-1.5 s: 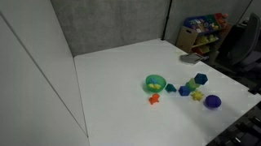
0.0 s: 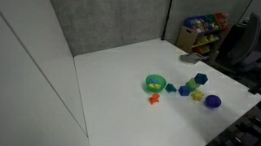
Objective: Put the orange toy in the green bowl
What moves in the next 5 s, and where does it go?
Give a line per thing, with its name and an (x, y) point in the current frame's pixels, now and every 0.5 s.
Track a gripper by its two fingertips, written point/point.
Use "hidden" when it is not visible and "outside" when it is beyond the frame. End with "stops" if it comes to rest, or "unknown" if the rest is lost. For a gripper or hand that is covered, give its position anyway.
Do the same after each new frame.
gripper: outside (248, 54)/(233, 54) (220, 64)/(205, 65) (196, 75)/(184, 78) (186, 80)/(175, 85) (186, 81)/(175, 85) (177, 84)/(166, 89) (169, 88)/(158, 93) (164, 90)/(154, 95) (163, 92)/(152, 96) (161, 94)/(150, 98)

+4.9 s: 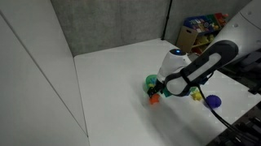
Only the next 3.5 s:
orange toy: (154, 99) (153, 99) (148, 97) (147, 86) (155, 76) (159, 80) (159, 84) (159, 84)
gripper: (161, 93)/(151, 97) (158, 96)/(151, 99) (153, 95)/(148, 96) (150, 84)/(145, 85) (159, 72)/(154, 73) (168, 72)/(157, 74) (172, 73)/(160, 75) (189, 64)/(176, 66)

